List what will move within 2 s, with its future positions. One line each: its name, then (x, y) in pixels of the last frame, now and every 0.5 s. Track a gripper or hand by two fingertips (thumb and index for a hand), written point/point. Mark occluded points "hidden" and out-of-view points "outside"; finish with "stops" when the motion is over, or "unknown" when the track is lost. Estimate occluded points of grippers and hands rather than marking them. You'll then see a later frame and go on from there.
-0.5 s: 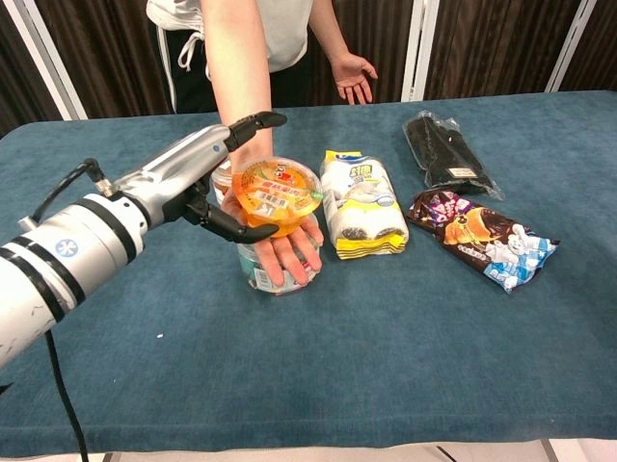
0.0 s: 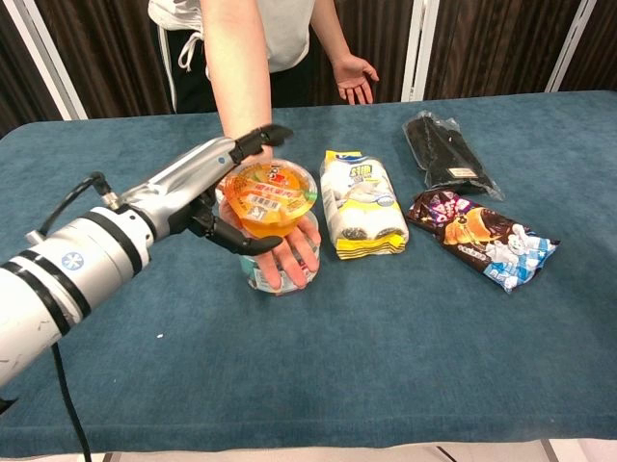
orange jelly cup: (269, 198) (273, 185) (94, 154) (31, 257) (37, 299)
robot gripper: (292, 132)/(282, 241) (302, 144)/(293, 218) (133, 110)/(119, 193) (60, 207)/(50, 291) (64, 240)/(56, 342)
human hand on the left: (228, 231)/(277, 288) (234, 238)/(274, 283) (227, 244)/(278, 284) (219, 243)/(280, 281) (214, 242)/(280, 280)

